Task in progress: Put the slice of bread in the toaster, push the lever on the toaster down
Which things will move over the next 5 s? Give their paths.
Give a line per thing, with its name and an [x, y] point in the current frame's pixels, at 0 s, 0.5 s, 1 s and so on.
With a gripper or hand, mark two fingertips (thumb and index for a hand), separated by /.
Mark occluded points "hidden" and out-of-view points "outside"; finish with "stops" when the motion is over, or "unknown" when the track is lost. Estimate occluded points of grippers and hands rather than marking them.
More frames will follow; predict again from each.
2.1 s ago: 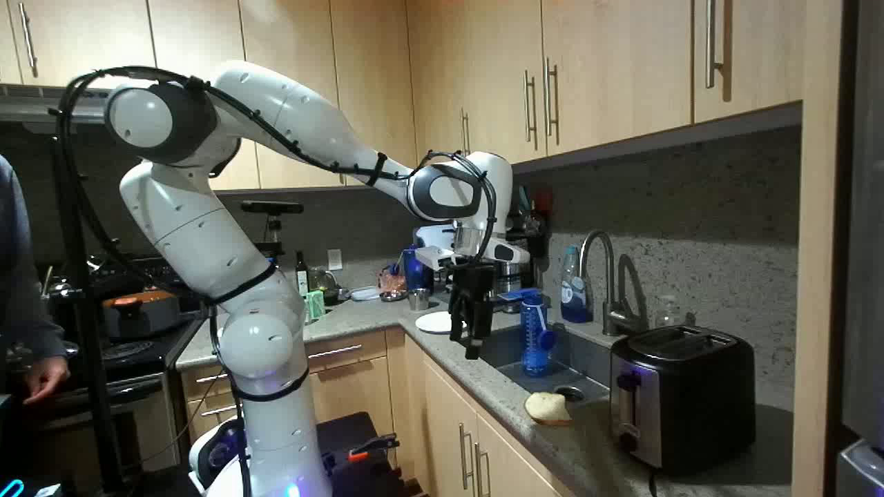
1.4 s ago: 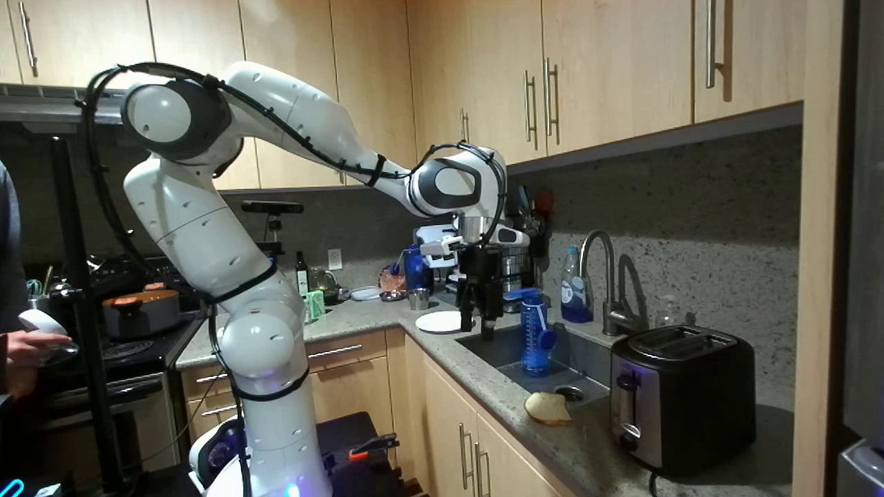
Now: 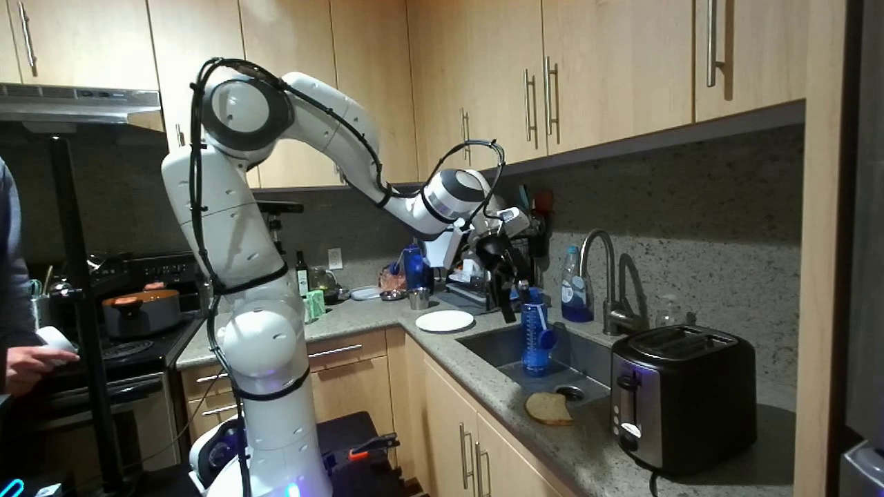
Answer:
human hand on the left: [50, 347]/[77, 358] [36, 359]/[60, 370] [7, 385]/[21, 398] [17, 400]/[39, 413] [17, 411]/[39, 425] outside outside outside outside outside outside
gripper: [527, 304]/[511, 322] [537, 293]/[523, 319] [530, 300]/[518, 325] [508, 310]/[504, 334] [518, 329]/[507, 350] [518, 334]/[507, 354] [531, 356]/[520, 377] [546, 366]/[536, 386] [553, 375]/[542, 395] [557, 382]/[548, 401] [556, 392]/[553, 400]

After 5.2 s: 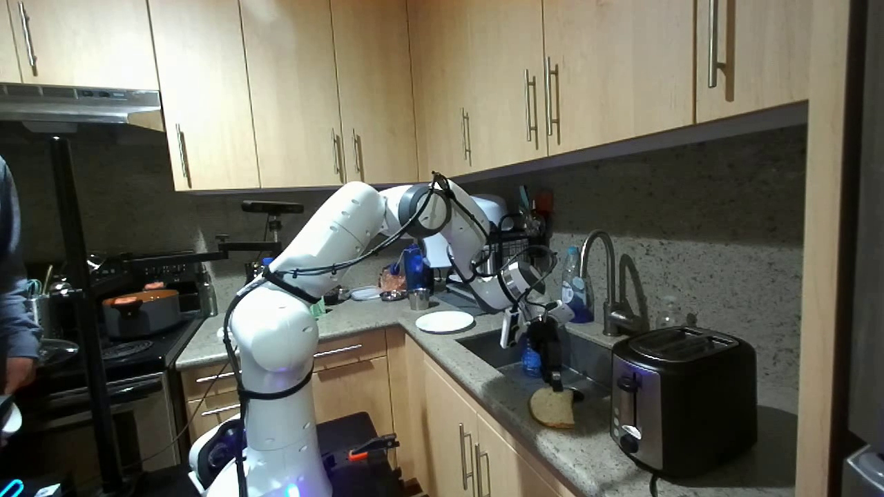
slice of bread: [552, 407] [561, 386] [570, 364] [570, 341] [570, 328] [570, 321] [574, 319] [586, 311] [596, 298] [601, 286] [612, 289]
gripper: [558, 392]/[557, 394] [564, 383]/[563, 386] [572, 348]/[571, 350] [570, 325]/[568, 326] [569, 309]/[566, 310] [566, 302]/[563, 304] [568, 302]/[565, 303] [588, 292]/[584, 293] [598, 271]/[593, 272] [595, 265]/[591, 265] [610, 265]/[606, 265]

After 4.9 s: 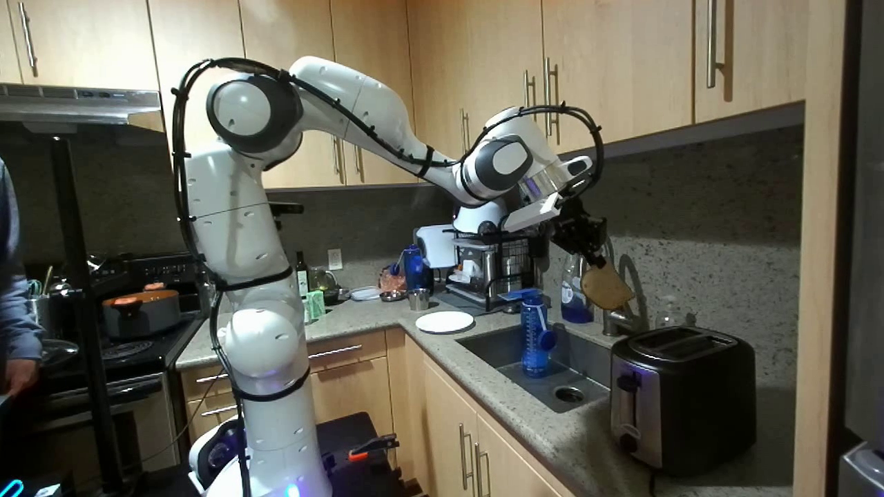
slice of bread: [606, 287] [627, 294] [637, 302] [647, 310] [652, 323] [662, 324] [667, 329] [668, 330] [670, 330] [668, 337] [666, 345]
gripper: [603, 265]/[598, 266] [625, 272]/[620, 272] [634, 281]/[628, 281] [645, 288]/[639, 287] [651, 302]/[645, 301] [662, 304]/[656, 304] [667, 307]/[661, 307] [669, 308]/[663, 307] [670, 308]/[665, 307] [671, 309]/[663, 308] [683, 309]/[651, 305]

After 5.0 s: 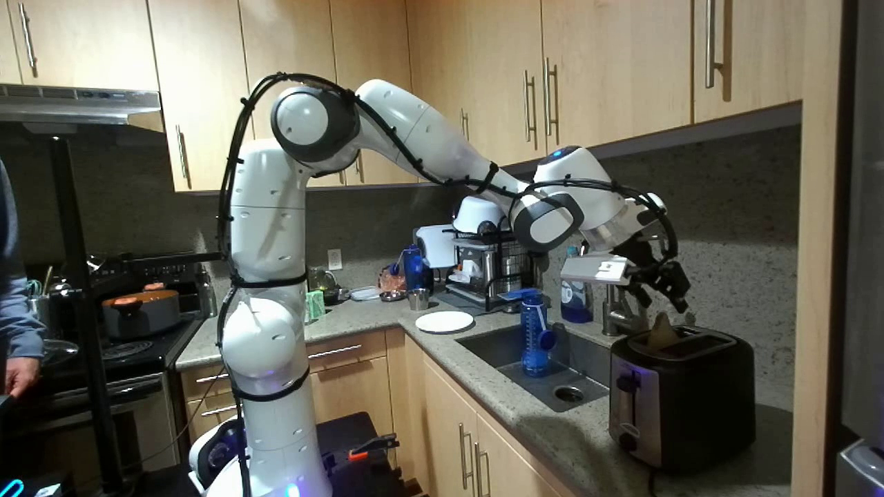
gripper: [683, 309]/[651, 305] [691, 280]/[646, 281] [655, 294]/[615, 292] [598, 309]/[567, 305] [579, 328]/[562, 322] [568, 344]/[567, 343] [581, 360]/[581, 360] [601, 373]/[600, 373] [621, 371]/[621, 371] stops

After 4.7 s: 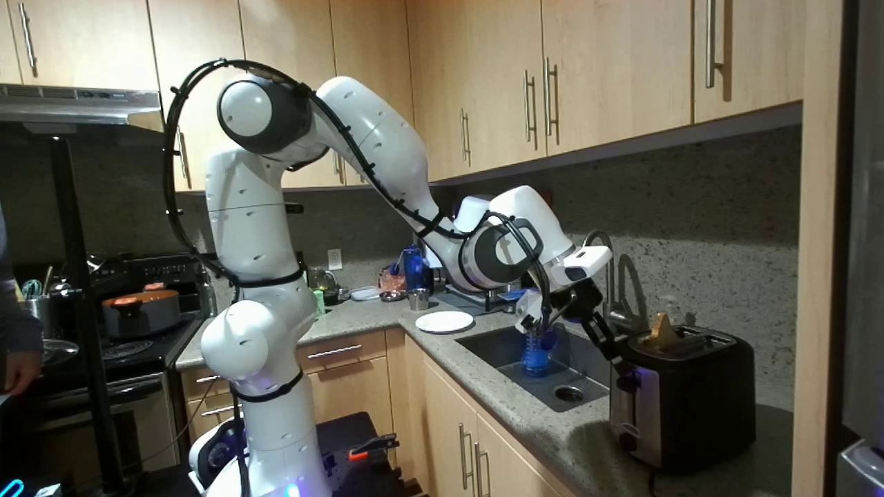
gripper: [625, 371]/[625, 371] [625, 372]/[625, 372] [625, 379]/[624, 379] [624, 381]/[624, 381] [618, 389]/[618, 389] [602, 413]/[602, 412] [598, 427]/[598, 427] [614, 398]/[613, 398] [617, 380]/[617, 379] [619, 367]/[619, 366] [621, 362]/[621, 362]

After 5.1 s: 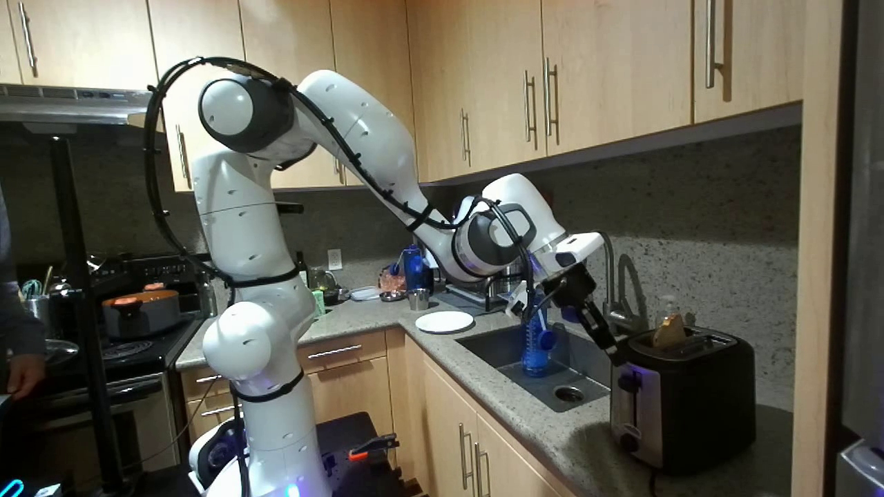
gripper: [621, 362]/[621, 362] [623, 365]/[622, 365] [626, 376]/[626, 376] [629, 383]/[629, 383] [628, 382]/[628, 382] [625, 381]/[625, 381] [619, 390]/[619, 390] [607, 410]/[607, 410] [612, 412]/[612, 411] [620, 384]/[620, 384] [628, 369]/[628, 369]

